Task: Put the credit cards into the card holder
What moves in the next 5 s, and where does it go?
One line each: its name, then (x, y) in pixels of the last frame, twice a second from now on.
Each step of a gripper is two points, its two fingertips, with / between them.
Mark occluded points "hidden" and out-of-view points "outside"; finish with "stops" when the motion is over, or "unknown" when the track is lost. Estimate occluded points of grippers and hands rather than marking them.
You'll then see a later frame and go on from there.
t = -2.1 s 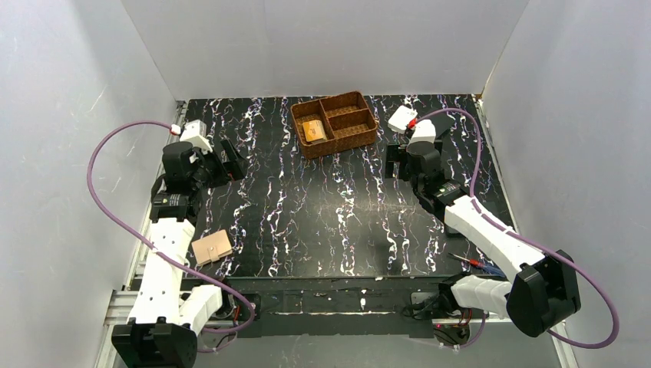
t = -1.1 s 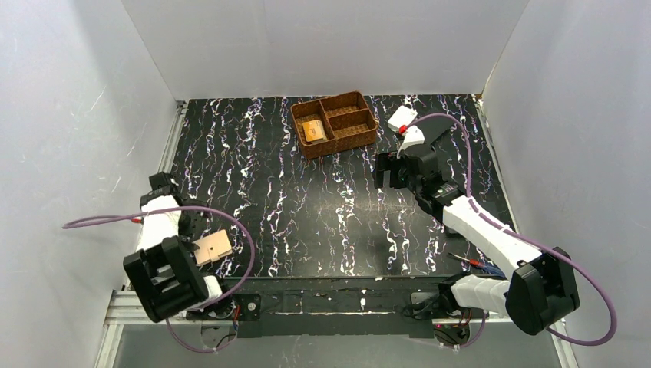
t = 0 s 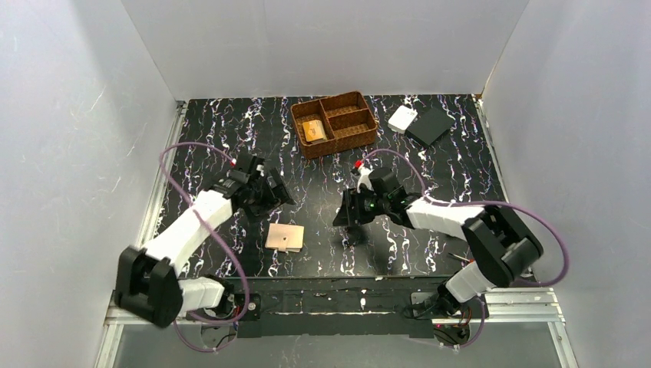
robot's left gripper: (270, 216)/(293, 202) (277, 254)/(286, 246) (284, 247)/(288, 245) (283, 246)/(286, 245) (277, 238)/(288, 234) (287, 230)/(293, 224) (283, 230)/(289, 224) (285, 233)/(291, 229) (279, 234)/(287, 229) (281, 231)/(282, 230) (278, 231)/(279, 231)
robot's right gripper: (333, 223)/(344, 221) (294, 225)/(306, 220) (299, 227)/(304, 225) (301, 229)/(306, 229) (297, 233)/(307, 230) (309, 231)/(315, 227) (302, 230)/(302, 230) (301, 233)/(301, 233) (300, 232)/(300, 232) (300, 232)/(300, 232) (298, 236)/(303, 231)

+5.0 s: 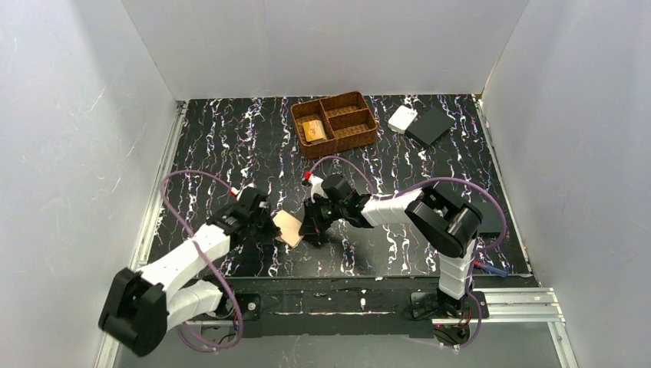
tan card holder: (289, 229) (292, 226) (294, 233) (285, 238) (278, 240) (276, 240) (279, 239) (284, 237) (291, 233) stops
robot's left gripper: (278, 232)/(279, 231) (284, 222)/(284, 222) (284, 223)/(285, 223) (252, 252)/(253, 251) (245, 260)/(246, 260) (247, 261)/(248, 260) (248, 261)/(249, 260) (253, 259)/(255, 258) (268, 243)/(284, 235) (286, 227)/(292, 223) (288, 241)/(292, 238)
robot's right gripper: (300, 233)/(300, 233) (298, 232)/(311, 213) (301, 226)/(309, 218) (296, 235)/(307, 229) (305, 231)/(313, 229) (294, 237)/(297, 237) (287, 234)/(288, 235) (295, 233)/(295, 233) (312, 222)/(312, 222) (308, 225)/(308, 225) (305, 228)/(308, 225)

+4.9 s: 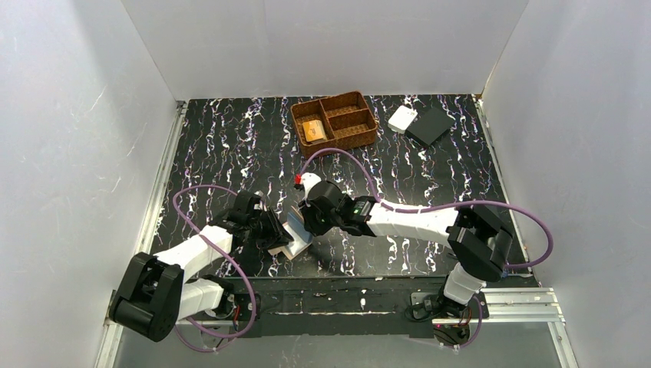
robot's left gripper: (288, 242)/(292, 239) (287, 241)/(291, 239) (286, 242)/(290, 239) (285, 243)/(289, 240) (285, 243)/(289, 240) (282, 244)/(287, 241) (276, 229)/(287, 224) (282, 228)/(289, 224) (280, 231)/(287, 228) stops
robot's right gripper: (305, 228)/(308, 226) (304, 231)/(310, 226) (300, 231)/(308, 224) (292, 239)/(307, 226) (293, 245)/(307, 232) (300, 236)/(303, 235) (301, 236)/(303, 235) (298, 238)/(306, 232) (296, 230)/(307, 222) (299, 225)/(302, 223) (300, 227)/(300, 227)

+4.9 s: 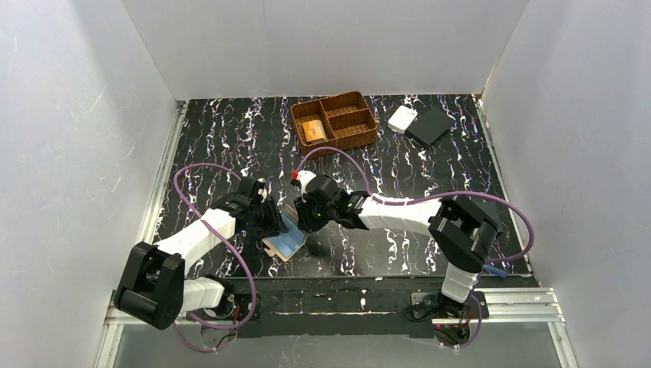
robot's left gripper: (279, 233)/(287, 230) (271, 232)/(285, 226) (281, 224)/(292, 219) (278, 230)/(291, 224) (276, 223)/(290, 217) (277, 239)/(289, 233) (277, 242)/(287, 236) (274, 239)/(281, 236) (270, 235)/(276, 231) (282, 226)/(288, 222) (285, 225)/(297, 217)
robot's right gripper: (299, 227)/(302, 225) (300, 227)/(300, 227) (298, 229)/(300, 227) (298, 228)/(300, 227) (294, 231)/(298, 227) (305, 226)/(320, 217) (314, 227)/(329, 218) (309, 219)/(318, 213) (305, 204)/(319, 197) (306, 206)/(315, 204) (329, 145)/(349, 149)

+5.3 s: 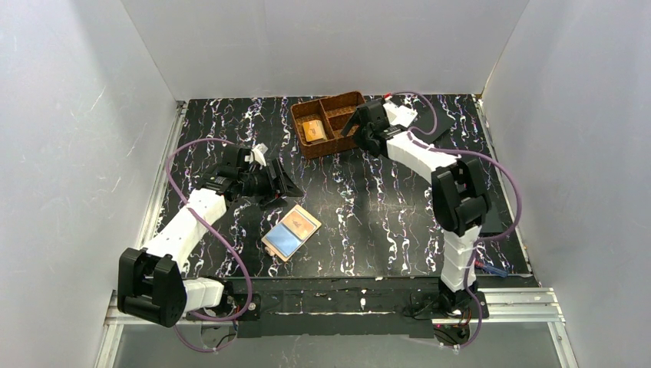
brown wicker basket: (334, 124) (334, 124) (334, 124) (338, 131) (347, 148) (360, 162) (366, 164) stops
orange credit card: (314, 130) (314, 130) (314, 130) (321, 141) (333, 161) (344, 173) (348, 173) stops
robot's left gripper: (288, 203)/(302, 193) (287, 206)/(301, 197) (284, 196)/(301, 187) (292, 159)/(310, 152) (307, 163)/(322, 155) (322, 169)/(334, 160) (323, 166)/(337, 158) (307, 174)/(322, 167) (299, 182)/(316, 174) stops
robot's right gripper: (345, 134)/(365, 147) (349, 131)/(365, 144) (356, 133)/(363, 139) (362, 134)/(365, 136) (385, 156)/(387, 157) (383, 172)/(394, 178) (358, 147)/(378, 143) (343, 168)/(356, 162) (344, 170)/(357, 163) (340, 178)/(356, 169) (339, 178)/(356, 167)

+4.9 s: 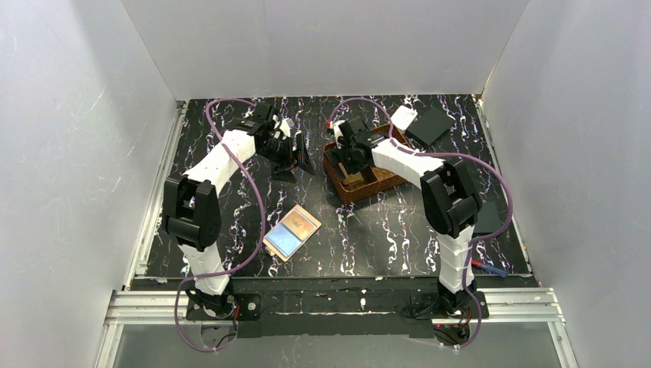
orange credit card: (350, 174) (349, 172) (350, 172) (350, 172) (350, 172) (350, 166) (350, 155) (349, 155) (348, 153) (349, 148) (350, 142)
robot's left gripper: (297, 181)/(315, 173) (298, 181)/(315, 173) (297, 183)/(315, 175) (298, 184)/(315, 175) (298, 181)/(315, 173) (313, 164)/(323, 152) (331, 157)/(340, 147) (339, 147)/(345, 140) (346, 149)/(348, 148) (346, 137)/(347, 137) (345, 139)/(345, 138)
robot's right gripper: (339, 178)/(356, 167) (338, 175)/(355, 165) (339, 174)/(355, 166) (340, 173)/(354, 166) (339, 169)/(354, 163) (346, 160)/(361, 157) (342, 159)/(355, 156) (343, 158)/(355, 156) (344, 156)/(356, 154) (352, 154)/(368, 156) (360, 147)/(367, 152)

